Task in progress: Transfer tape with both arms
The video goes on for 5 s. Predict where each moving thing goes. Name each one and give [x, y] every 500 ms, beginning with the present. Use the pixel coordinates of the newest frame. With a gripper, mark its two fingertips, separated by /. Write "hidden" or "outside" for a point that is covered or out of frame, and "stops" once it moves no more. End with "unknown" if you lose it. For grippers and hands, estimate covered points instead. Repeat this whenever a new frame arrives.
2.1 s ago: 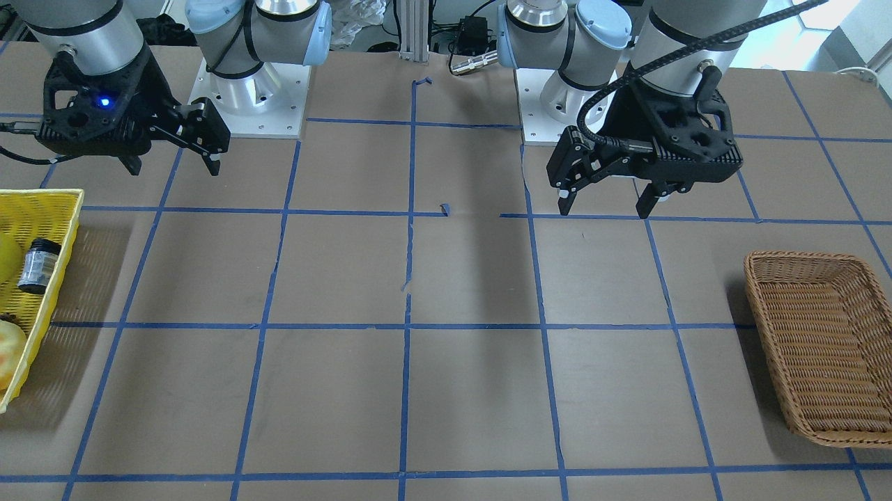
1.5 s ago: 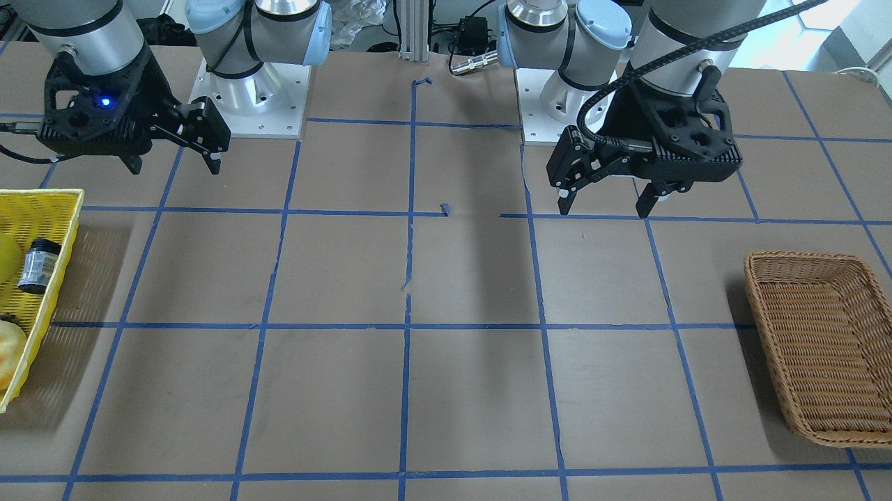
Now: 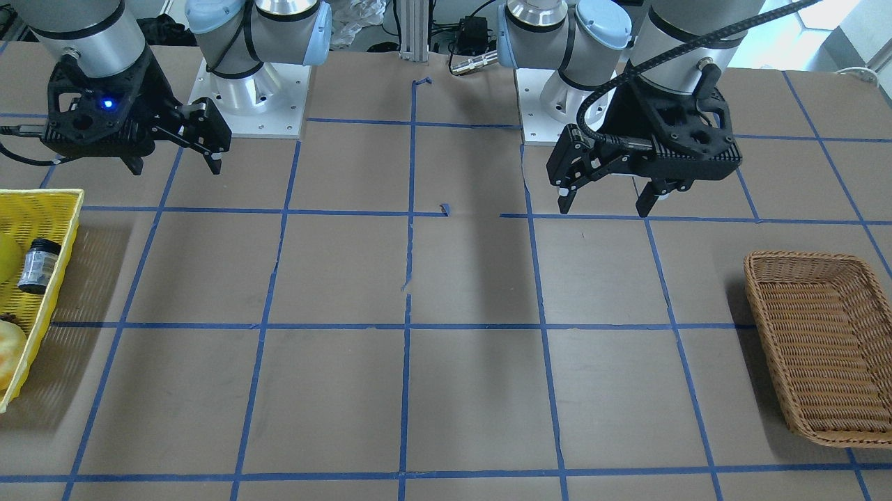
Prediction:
robot's right gripper: [215, 170]/[143, 170] [216, 170]/[144, 170] [215, 171]/[143, 171] [193, 178]/[119, 176] [42, 197]/outside outside outside [14, 241]/outside [18, 242]/outside [3, 249]/outside outside

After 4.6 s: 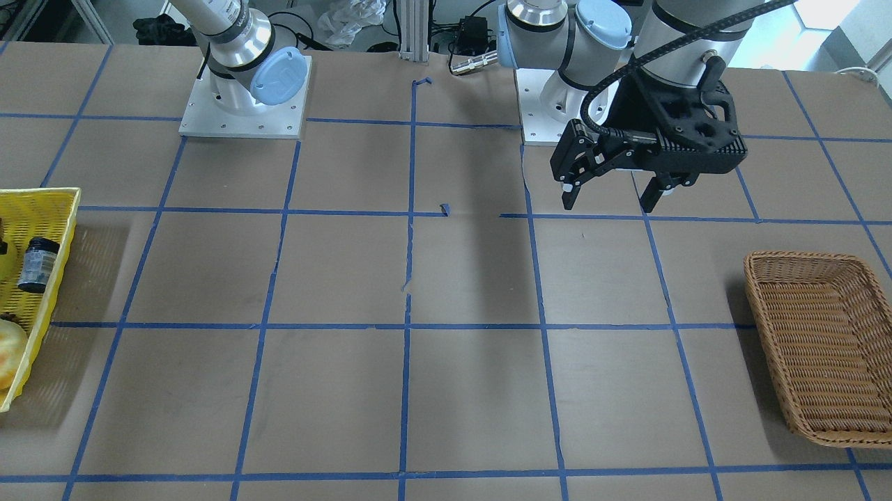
yellow tape roll: hidden hidden [35, 280] [180, 331] [324, 383] [393, 403] [399, 400] stops
robot's left gripper: [640, 207]/[569, 205] [642, 208]/[570, 206] [644, 206]/[573, 204] [648, 204]/[577, 203] [649, 207]/[578, 206] [650, 207]/[579, 206] [649, 207]/[578, 206] [650, 205]/[579, 205] [644, 210]/[575, 214] [573, 291]/[508, 296] [484, 365]/[426, 364]
robot's right gripper: [1, 251]/outside outside [61, 267]/[48, 264] [262, 326]/[250, 321] [386, 393]/[376, 386] [426, 416]/[416, 408] [426, 410]/[415, 400] [446, 410]/[402, 375] [349, 331]/[286, 313] [231, 214]/[159, 212] [209, 224]/[132, 222]

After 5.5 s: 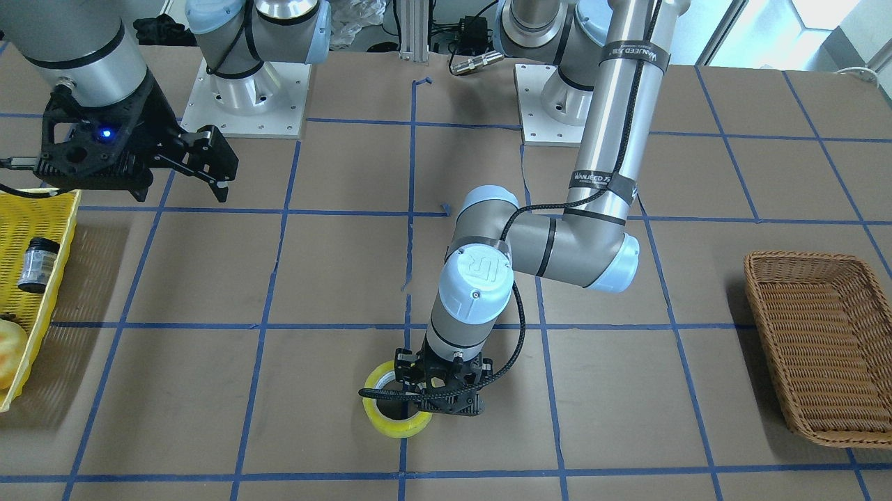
yellow tape roll: [399, 398] [409, 388] [467, 375] [619, 358] [771, 341] [810, 341] [828, 345] stops
robot's left gripper: [457, 391]/[412, 386] [436, 397]/[423, 396] [489, 378]/[476, 377] [650, 363]/[637, 362] [811, 348]/[798, 346] [874, 349]/[861, 346] [864, 354]/[852, 351] [881, 361]/[841, 351] [841, 327]/[790, 315] [713, 257]/[655, 252] [660, 212]/[594, 212]
robot's right gripper: [221, 197]/[147, 196] [222, 190]/[148, 189] [222, 188]/[148, 188] [223, 187]/[149, 187] [225, 186]/[151, 186] [241, 182]/[168, 184] stops

